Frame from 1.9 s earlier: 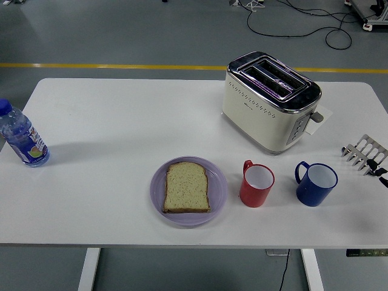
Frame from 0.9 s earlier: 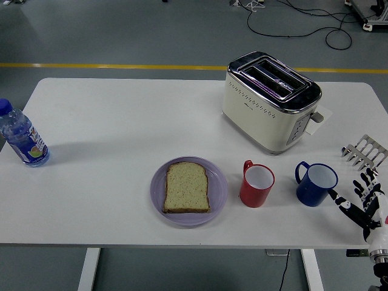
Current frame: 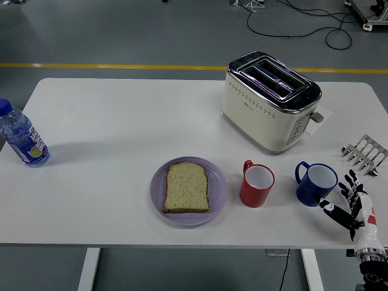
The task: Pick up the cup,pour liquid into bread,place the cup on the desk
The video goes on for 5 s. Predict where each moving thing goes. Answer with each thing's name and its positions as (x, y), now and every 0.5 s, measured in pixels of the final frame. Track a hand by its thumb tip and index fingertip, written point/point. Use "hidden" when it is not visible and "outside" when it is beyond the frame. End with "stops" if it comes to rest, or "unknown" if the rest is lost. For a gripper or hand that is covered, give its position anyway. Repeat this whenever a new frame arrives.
blue mug: (316, 184) (316, 182) (318, 180) (320, 179) (322, 177) (323, 176) (323, 176) (323, 176) (324, 175) (332, 174) (347, 161)
five-fingered robot hand: (315, 196)/(350, 170) (308, 191)/(343, 165) (307, 187)/(342, 162) (308, 185)/(344, 160) (311, 183)/(348, 158) (310, 179)/(348, 154) (306, 176)/(345, 150) (305, 175)/(343, 150) (306, 174)/(338, 152) (315, 170)/(346, 158) (328, 158)/(362, 149)

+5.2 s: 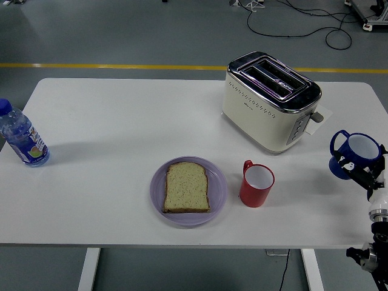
blue mug: (354, 155) (354, 129) (340, 122) (304, 112) (268, 119) (252, 132) (228, 140) (216, 154) (213, 154) (212, 150) (218, 132)
five-fingered robot hand: (334, 152)/(369, 143) (333, 126)/(373, 115) (318, 119)/(358, 105) (279, 113)/(321, 91) (250, 133)/(279, 93) (243, 154)/(249, 110) (225, 160)/(217, 121) (218, 172)/(197, 141) (216, 171)/(194, 141) (214, 168)/(194, 136) (214, 153)/(207, 112)

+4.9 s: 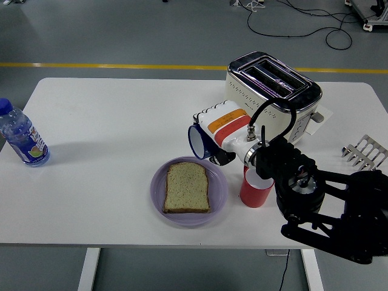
blue mug: (210, 140) (263, 118) (334, 122) (344, 132) (343, 149) (342, 163) (342, 170) (338, 176) (333, 182) (330, 182) (328, 182)
five-fingered robot hand: (210, 159)/(195, 121) (248, 135)/(266, 96) (309, 122)/(349, 102) (319, 132)/(361, 116) (319, 149)/(359, 135) (319, 162)/(357, 150) (320, 169)/(357, 158) (317, 175)/(354, 164) (313, 180)/(347, 170) (310, 180)/(344, 169) (308, 179)/(341, 168)

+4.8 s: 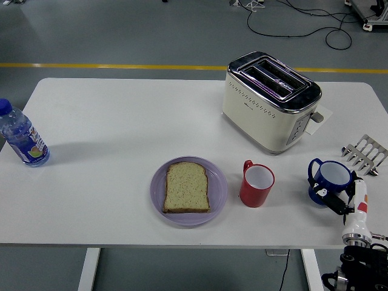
five-fingered robot hand: (309, 179)/(343, 169) (306, 179)/(339, 167) (305, 180)/(334, 164) (304, 180)/(331, 161) (304, 180)/(335, 158) (307, 174)/(342, 148) (327, 157)/(355, 127) (365, 141)/(371, 110) (385, 139)/(373, 119) (387, 142)/(376, 123) (387, 144)/(376, 126)

